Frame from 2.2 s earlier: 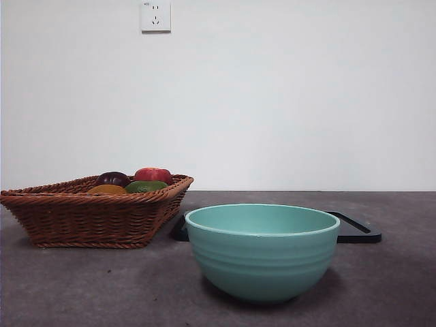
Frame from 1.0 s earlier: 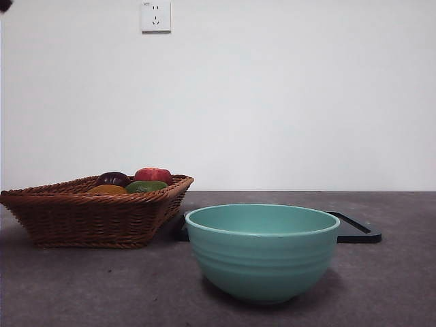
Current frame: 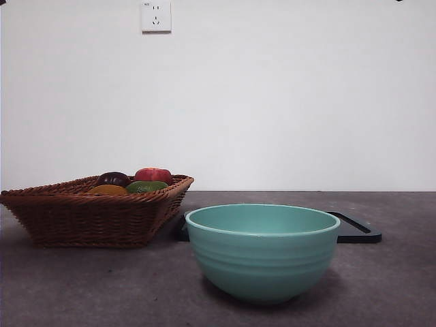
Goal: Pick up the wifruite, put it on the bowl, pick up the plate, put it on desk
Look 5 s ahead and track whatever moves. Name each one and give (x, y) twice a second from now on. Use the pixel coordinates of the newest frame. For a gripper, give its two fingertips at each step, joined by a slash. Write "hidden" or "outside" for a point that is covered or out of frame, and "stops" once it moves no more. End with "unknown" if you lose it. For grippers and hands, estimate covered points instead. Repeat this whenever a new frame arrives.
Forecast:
brown kiwi fruit: (107, 198) (107, 198) (107, 198) (107, 198) (106, 198) (145, 133) (219, 166) (257, 231) (266, 246) (269, 249) (269, 249)
left gripper: (1, 4)/(5, 1) (22, 27)/(46, 1) (56, 96)/(104, 73) (77, 175)/(133, 170) (84, 199)/(125, 198) (125, 132)/(168, 130) (198, 163)/(250, 169) (235, 230)/(286, 239) (238, 182)/(288, 177) (184, 75)/(227, 63) (83, 29)/(114, 0)

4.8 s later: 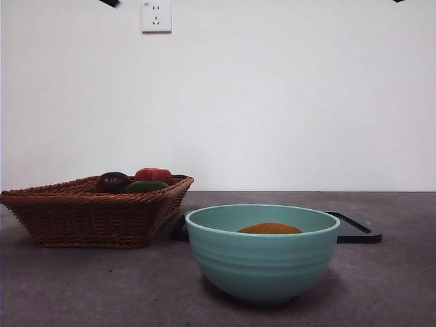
teal bowl: (262, 252) (262, 252) (262, 252) (262, 252) (262, 252) (262, 252) (262, 252) (260, 249) (249, 204) (269, 148) (268, 153)
left gripper: (116, 5)/(150, 0) (43, 58)/(72, 0) (46, 56)/(75, 0) stops
right gripper: outside (365, 0)/(397, 5) (369, 0)/(405, 19) (360, 36)/(402, 79) (326, 131)/(371, 162) (299, 197)/(337, 208) (292, 223)/(317, 224) (296, 225)/(308, 226) (287, 181)/(301, 184) (303, 133)/(314, 137) (297, 141)/(307, 143)

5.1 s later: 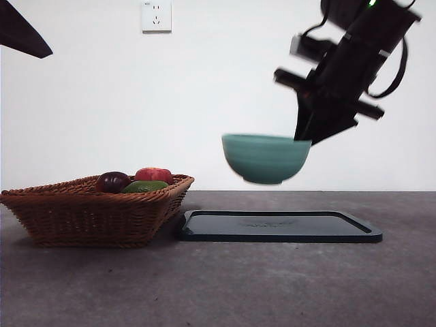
teal bowl: (266, 158) (263, 195) (262, 204) stops
left gripper: (48, 55)/(76, 0) (48, 55)/(76, 0) (48, 55)/(76, 0) (48, 55)/(76, 0) (48, 55)/(76, 0) (48, 55)/(77, 0) (50, 54)/(78, 0) (54, 52)/(82, 0) (58, 50)/(85, 0) (59, 50)/(86, 0) (89, 47)/(118, 1)
right gripper: (295, 146)/(304, 148) (289, 183)/(298, 183) (287, 192)/(296, 192) (285, 192)/(299, 194) (285, 161)/(302, 164) (305, 78)/(324, 88) (338, 26)/(358, 43) (357, 31)/(376, 52) (361, 50)/(378, 70) (362, 55)/(379, 75) (361, 53)/(378, 74)

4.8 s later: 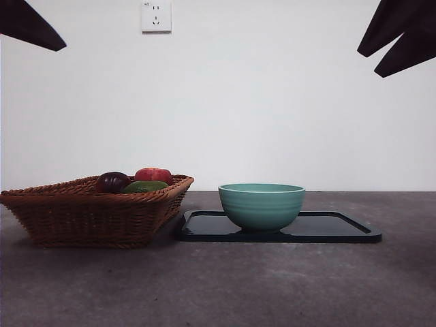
brown kiwi fruit: hidden hidden hidden hidden hidden hidden (263, 147) hidden (77, 65) (106, 183) (102, 197)
left gripper: (62, 48)/(89, 0) (137, 47)/(166, 4) (216, 101)/(246, 76) (245, 167)/(274, 161) (249, 199)/(277, 197) (253, 205)/(275, 203) (251, 139)/(278, 139) outside (54, 53)/(98, 52) (88, 176)/(126, 177) (82, 194)/(123, 195)
right gripper: (362, 55)/(379, 75) (360, 51)/(376, 72) (372, 12)/(387, 40) outside outside outside outside outside (412, 0)/(431, 5) stops

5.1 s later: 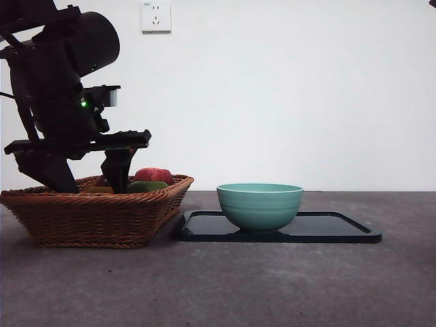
teal bowl: (260, 206) (260, 206) (260, 206) (260, 206) (260, 206) (260, 206) (260, 206) (260, 206) (261, 152) (281, 66) (270, 165)
left gripper: (80, 198)/(123, 199) (82, 75)/(125, 57) (65, 49)/(97, 0) stops
right gripper: (412, 0)/(431, 5) (412, 0)/(431, 6) (412, 0)/(431, 7) (394, 2)/(417, 14) (347, 5)/(379, 33) (295, 95)/(324, 106) (282, 173)/(310, 180) (288, 188)/(301, 190) (291, 140)/(299, 142) (318, 49)/(332, 54) (308, 139)/(321, 140)

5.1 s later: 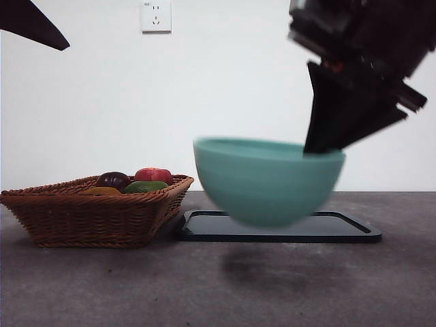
teal bowl: (268, 181) (277, 243) (270, 253) (264, 255) stops
left gripper: (66, 48)/(98, 0) (66, 48)/(98, 0) (66, 48)/(98, 0) (66, 48)/(98, 0) (66, 48)/(98, 0) (62, 50)/(93, 0) (71, 29)/(79, 18) (72, 28)/(78, 20) outside outside outside
right gripper: (306, 153)/(319, 154) (315, 218)/(327, 217) (306, 219)/(320, 219) (296, 155)/(322, 164) (326, 31)/(350, 55) (346, 3)/(369, 34) (355, 14)/(364, 24) (346, 10)/(353, 18) stops

